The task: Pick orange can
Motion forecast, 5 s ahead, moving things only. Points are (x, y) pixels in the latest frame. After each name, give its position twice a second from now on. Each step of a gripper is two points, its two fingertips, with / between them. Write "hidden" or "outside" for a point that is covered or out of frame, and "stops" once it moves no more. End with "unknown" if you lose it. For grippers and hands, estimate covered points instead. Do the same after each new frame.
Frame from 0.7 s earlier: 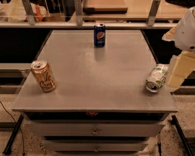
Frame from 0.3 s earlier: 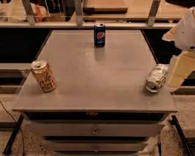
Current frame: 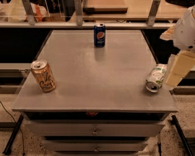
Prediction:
robot gripper: (167, 88)/(161, 37) (150, 87)/(145, 42) (129, 86)/(129, 47) (114, 85)/(119, 49) (112, 86)/(118, 49) (95, 85)/(101, 48) (78, 85)/(84, 47) (63, 86)/(69, 47) (54, 90)/(57, 50) (46, 93)/(46, 54) (42, 94)/(41, 57)

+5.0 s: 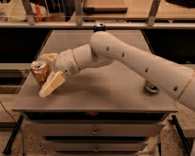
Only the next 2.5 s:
orange LaCroix can: (44, 76) (44, 76) (45, 75) (47, 73) (51, 66) (53, 59)
robot gripper: (42, 94)/(41, 57) (37, 89)/(39, 62) (37, 84)/(40, 63) (39, 81)/(42, 62) (43, 75)/(46, 55) (46, 68)/(48, 47)

